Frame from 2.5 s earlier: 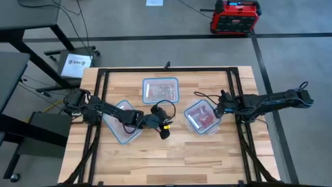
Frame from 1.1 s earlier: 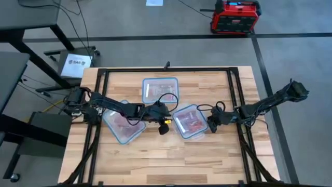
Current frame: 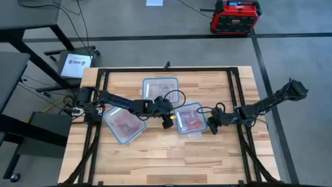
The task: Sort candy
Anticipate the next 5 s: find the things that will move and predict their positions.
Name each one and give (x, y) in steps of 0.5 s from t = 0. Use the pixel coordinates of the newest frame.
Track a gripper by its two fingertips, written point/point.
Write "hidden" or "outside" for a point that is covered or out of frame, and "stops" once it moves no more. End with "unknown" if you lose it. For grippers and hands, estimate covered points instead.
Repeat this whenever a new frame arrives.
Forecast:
left gripper: (175, 115)/(174, 112) (177, 114)/(176, 112) (177, 111)/(176, 109) (176, 116)/(175, 114) (178, 123)/(177, 120) (180, 121)/(179, 118) (177, 121)/(176, 119) (176, 122)/(175, 119) (176, 122)/(176, 119) (175, 124)/(174, 122) (178, 136)/(178, 134)
right gripper: (206, 123)/(206, 121) (209, 123)/(209, 121) (209, 123)/(209, 121) (209, 123)/(209, 121) (209, 123)/(209, 121) (209, 124)/(209, 121) (207, 124)/(208, 120) (207, 124)/(208, 119) (207, 126)/(208, 121) (206, 130)/(207, 125) (202, 125)/(204, 120)

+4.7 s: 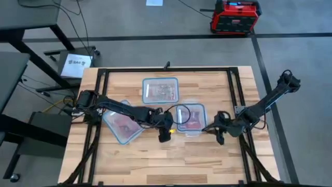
small blue-rimmed container of red candy: (191, 118) (191, 118) (195, 121) (197, 124) (201, 128) (203, 129) (200, 131) (197, 132) (198, 133) (202, 135) (202, 134)
left gripper: (174, 126)/(173, 124) (182, 142)/(181, 141) (184, 138)/(183, 136) (184, 137)/(183, 135) (186, 136)/(185, 133) (181, 134)/(180, 132) (181, 135)/(180, 133) (182, 135)/(181, 133) (182, 134)/(182, 132) (185, 131)/(184, 129) (185, 128)/(184, 126)
right gripper: (205, 132)/(206, 127) (200, 121)/(203, 115) (197, 129)/(198, 124) (195, 134)/(195, 129) (192, 135)/(191, 129) (196, 132)/(195, 126) (191, 132)/(190, 126) (187, 133)/(185, 128) (188, 134)/(187, 129) (190, 136)/(190, 131) (193, 137)/(193, 131)

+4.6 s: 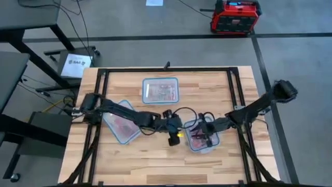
small blue-rimmed container of red candy: (202, 135) (202, 134) (202, 134) (201, 132) (200, 129) (198, 126) (201, 129) (202, 128) (203, 125) (204, 127) (205, 127)
left gripper: (185, 131)/(184, 128) (186, 128)/(185, 125) (186, 124)/(185, 122) (186, 122)/(185, 119) (185, 124)/(184, 121) (184, 126)/(183, 123) (184, 129)/(184, 127) (188, 126)/(187, 123) (189, 127)/(188, 124) (188, 125)/(188, 122) (189, 124)/(189, 121)
right gripper: (191, 137)/(190, 131) (194, 137)/(194, 132) (197, 137)/(198, 132) (200, 137)/(201, 133) (199, 136)/(199, 132) (198, 135)/(198, 131) (199, 135)/(199, 130) (192, 126)/(193, 122) (190, 126)/(191, 122) (193, 128)/(194, 123) (200, 129)/(201, 124)

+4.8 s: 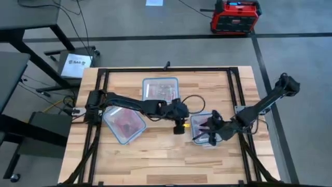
small blue-rimmed container of red candy: (206, 129) (202, 125) (196, 122) (191, 121) (192, 124) (194, 128) (193, 126) (192, 124) (189, 122) (182, 124) (177, 125)
left gripper: (189, 121)/(188, 118) (190, 127)/(190, 125) (190, 132)/(189, 130) (179, 136)/(180, 133) (177, 138)/(178, 136) (180, 134)/(180, 131) (179, 134)/(179, 131) (178, 132)/(178, 129) (179, 129)/(178, 127) (181, 129)/(180, 127) (183, 129)/(182, 127)
right gripper: (199, 130)/(200, 125) (202, 127)/(203, 122) (202, 125)/(204, 120) (192, 128)/(192, 123) (186, 129)/(183, 125) (181, 131)/(179, 127) (181, 131)/(179, 127) (181, 130)/(180, 125) (186, 127)/(184, 122) (195, 123)/(195, 119) (203, 122)/(203, 118)

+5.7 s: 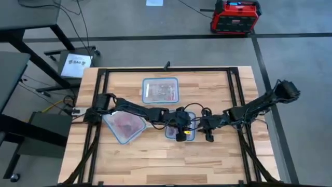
small blue-rimmed container of red candy: (181, 126) (182, 127) (182, 127) (181, 127) (181, 128) (165, 131) (168, 128) (175, 123) (175, 120) stops
left gripper: (186, 128)/(186, 126) (188, 129)/(188, 127) (188, 129)/(188, 127) (187, 129)/(187, 127) (187, 130)/(187, 127) (184, 131)/(184, 128) (179, 129)/(178, 127) (174, 124)/(174, 122) (159, 115)/(159, 113) (150, 113)/(150, 112) (148, 117)/(148, 116)
right gripper: (197, 131)/(197, 127) (201, 132)/(201, 128) (207, 131)/(206, 127) (195, 132)/(195, 127) (195, 132)/(194, 128) (191, 129)/(191, 125) (190, 128)/(190, 124) (191, 124)/(191, 120) (197, 110)/(197, 108) (201, 102)/(201, 100) (203, 102)/(203, 100)

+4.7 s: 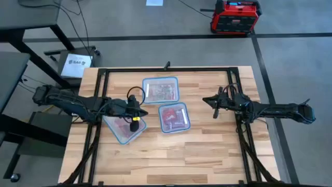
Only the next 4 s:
left gripper: (148, 114)/(148, 113) (148, 118)/(148, 117) (146, 122)/(146, 121) (139, 126)/(139, 125) (132, 127)/(132, 125) (130, 126)/(131, 124) stops

